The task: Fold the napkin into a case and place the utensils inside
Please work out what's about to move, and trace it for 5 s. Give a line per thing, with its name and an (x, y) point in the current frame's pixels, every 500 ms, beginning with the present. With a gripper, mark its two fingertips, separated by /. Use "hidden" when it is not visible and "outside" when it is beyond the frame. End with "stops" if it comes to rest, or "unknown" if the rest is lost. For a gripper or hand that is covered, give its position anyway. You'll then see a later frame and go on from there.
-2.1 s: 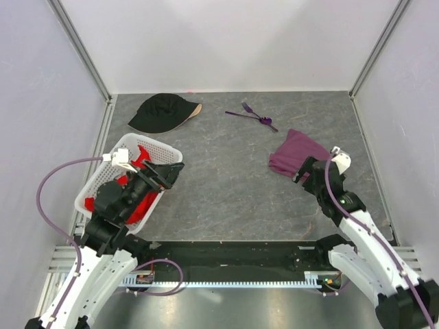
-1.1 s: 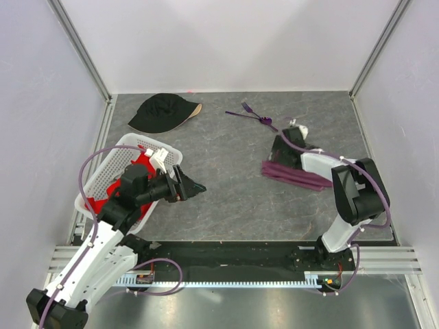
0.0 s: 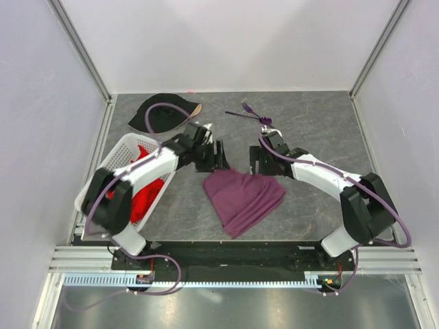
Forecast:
purple cloth napkin: (243, 199) (243, 199) (242, 198) (244, 189) (237, 151) (232, 149) (246, 173) (260, 176) stops
robot's left gripper: (214, 170)/(229, 168) (220, 170)/(234, 171) (224, 174)/(224, 174) (228, 161)/(228, 161) (208, 91)/(208, 91) (227, 191)/(227, 191) (261, 227)/(275, 233) (234, 163)/(248, 161) (230, 148)/(246, 148) (217, 148)/(232, 149) (218, 155)/(218, 155)
robot's right gripper: (252, 171)/(270, 171) (265, 188)/(283, 190) (259, 191)/(276, 191) (259, 181)/(259, 181) (243, 97)/(243, 97) (267, 167)/(267, 167) (297, 176)/(297, 176) (290, 163)/(308, 168) (279, 155)/(299, 159) (270, 160)/(287, 163) (272, 169)/(289, 172)

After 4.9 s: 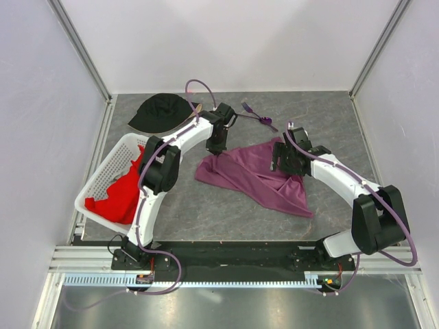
purple cloth napkin: (260, 176) (251, 177) (244, 180) (245, 179) (252, 181) (250, 190) (250, 193) (250, 193) (252, 193) (256, 191) (261, 189)
robot's left gripper: (218, 155)/(218, 155) (208, 156)/(208, 156) (214, 165)/(214, 165) (218, 156)/(218, 156) (208, 185)/(208, 185) (211, 185)/(220, 186) (216, 166)/(216, 166) (212, 161)/(212, 161) stops
robot's right gripper: (272, 169)/(289, 172) (268, 167)/(285, 170) (255, 171)/(272, 174) (275, 171)/(277, 172) (289, 170)/(292, 171) (283, 160)/(292, 163) (273, 156)/(278, 158) (274, 142)/(280, 143) (278, 147)/(278, 147) (288, 144)/(288, 144) (297, 139)/(297, 139)

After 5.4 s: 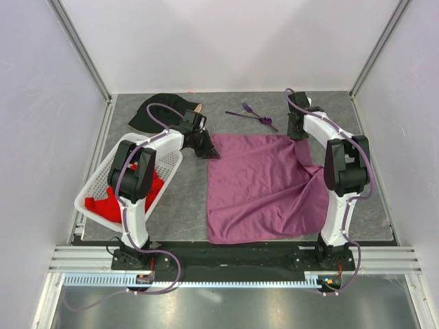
purple cloth napkin: (265, 188) (265, 187) (265, 187) (260, 185) (251, 179) (251, 178) (253, 177) (254, 175) (254, 175) (254, 175) (251, 173)
robot's left gripper: (219, 157)/(219, 157) (226, 160)/(226, 160) (221, 157)/(221, 157) (218, 156)/(218, 156) (208, 144)/(209, 144) (214, 166)/(219, 164) (206, 189)/(213, 189) (186, 213)/(192, 211) (184, 221)/(190, 219) (191, 219)/(191, 219) (191, 215)/(191, 215)
robot's right gripper: (296, 139)/(296, 139) (302, 141)/(302, 141) (326, 130)/(338, 132) (293, 146)/(304, 148) (285, 141)/(296, 144) (284, 169)/(299, 174) (286, 180)/(299, 185) (289, 174)/(309, 182) (299, 197)/(316, 209) (302, 201)/(313, 208) (285, 200)/(289, 202)

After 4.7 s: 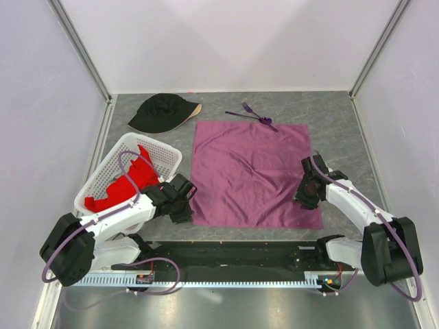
purple cloth napkin: (254, 175) (250, 172) (250, 172) (248, 170) (243, 165) (244, 166) (245, 166) (244, 164) (239, 153) (238, 157) (241, 178)
robot's left gripper: (191, 219)/(191, 219) (189, 210)/(189, 210) (194, 209)/(194, 209) (194, 205)/(194, 205) (194, 200)/(194, 200) (196, 199)/(196, 199) (197, 199)/(197, 199) (196, 199)/(196, 199) (184, 139)/(184, 139) (126, 138)/(126, 138) (182, 98)/(182, 98)
robot's right gripper: (295, 203)/(300, 206) (282, 194)/(288, 196) (299, 207)/(308, 212) (287, 198)/(291, 199) (279, 183)/(287, 186) (298, 204)/(304, 207) (295, 200)/(301, 203) (298, 200)/(298, 200) (333, 131)/(333, 131) (387, 145)/(387, 145) (327, 110)/(327, 110)

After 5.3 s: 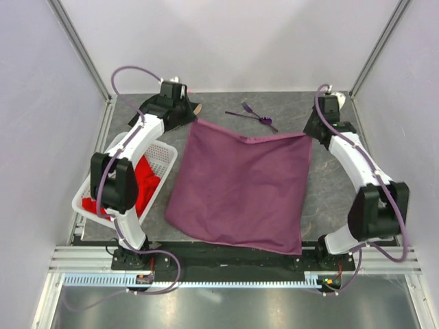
purple cloth napkin: (242, 190) (251, 172) (250, 180) (250, 185) (252, 177) (252, 174) (251, 180) stops
robot's left gripper: (197, 117)/(197, 117) (201, 120)/(201, 120) (188, 141)/(188, 141) (198, 192)/(198, 192) (200, 180)/(200, 180) (198, 157)/(198, 157) (191, 190)/(191, 190) (195, 202)/(195, 202) (194, 205)/(194, 205) (193, 206)/(193, 206) (197, 193)/(200, 192)
robot's right gripper: (310, 129)/(310, 129) (303, 128)/(303, 128) (315, 147)/(315, 147) (300, 190)/(300, 190) (300, 177)/(300, 177) (311, 158)/(311, 158) (315, 185)/(315, 185) (313, 193)/(313, 193) (317, 188)/(317, 188) (315, 189)/(315, 189) (309, 175)/(322, 182)

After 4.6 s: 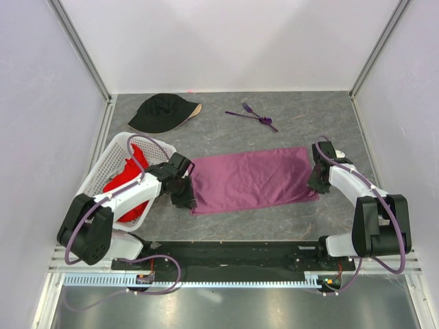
robot's left gripper: (191, 206)/(196, 205) (200, 194)/(201, 194) (194, 206)/(194, 206) (203, 155)/(203, 155) (195, 161)/(195, 161) (198, 157)/(198, 157) (218, 180)/(220, 180) (219, 184)/(221, 184) (219, 183)/(221, 183) (224, 187)/(226, 187) (227, 183)/(229, 183)
robot's right gripper: (313, 189)/(316, 191) (308, 177)/(319, 183) (311, 190)/(317, 193) (300, 151)/(305, 153) (297, 148)/(300, 150) (294, 145)/(302, 148) (300, 160)/(320, 165) (298, 170)/(316, 173) (299, 169)/(307, 170) (299, 170)/(299, 170) (311, 172)/(311, 172)

